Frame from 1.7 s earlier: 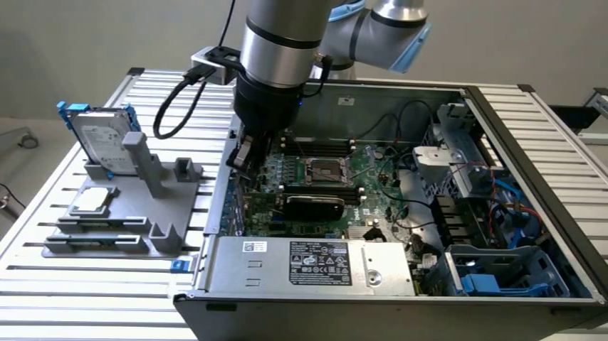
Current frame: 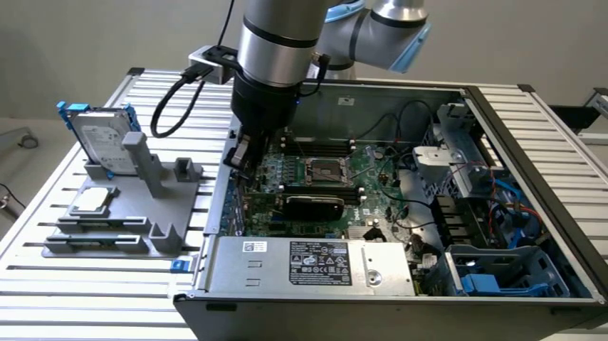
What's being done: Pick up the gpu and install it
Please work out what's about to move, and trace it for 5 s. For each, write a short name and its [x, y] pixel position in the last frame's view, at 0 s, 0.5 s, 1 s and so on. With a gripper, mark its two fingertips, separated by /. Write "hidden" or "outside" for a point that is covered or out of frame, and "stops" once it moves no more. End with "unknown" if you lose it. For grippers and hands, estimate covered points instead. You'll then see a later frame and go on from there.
gripper: [246, 182]/[246, 183] [246, 182]/[246, 183] [245, 183]/[245, 183] [245, 183]/[245, 183] [246, 180]/[245, 180] [250, 180]/[250, 180] [255, 180]/[255, 180] [259, 180]/[259, 180] [263, 179]/[263, 180] [267, 179]/[267, 179] [270, 179]/[270, 179]

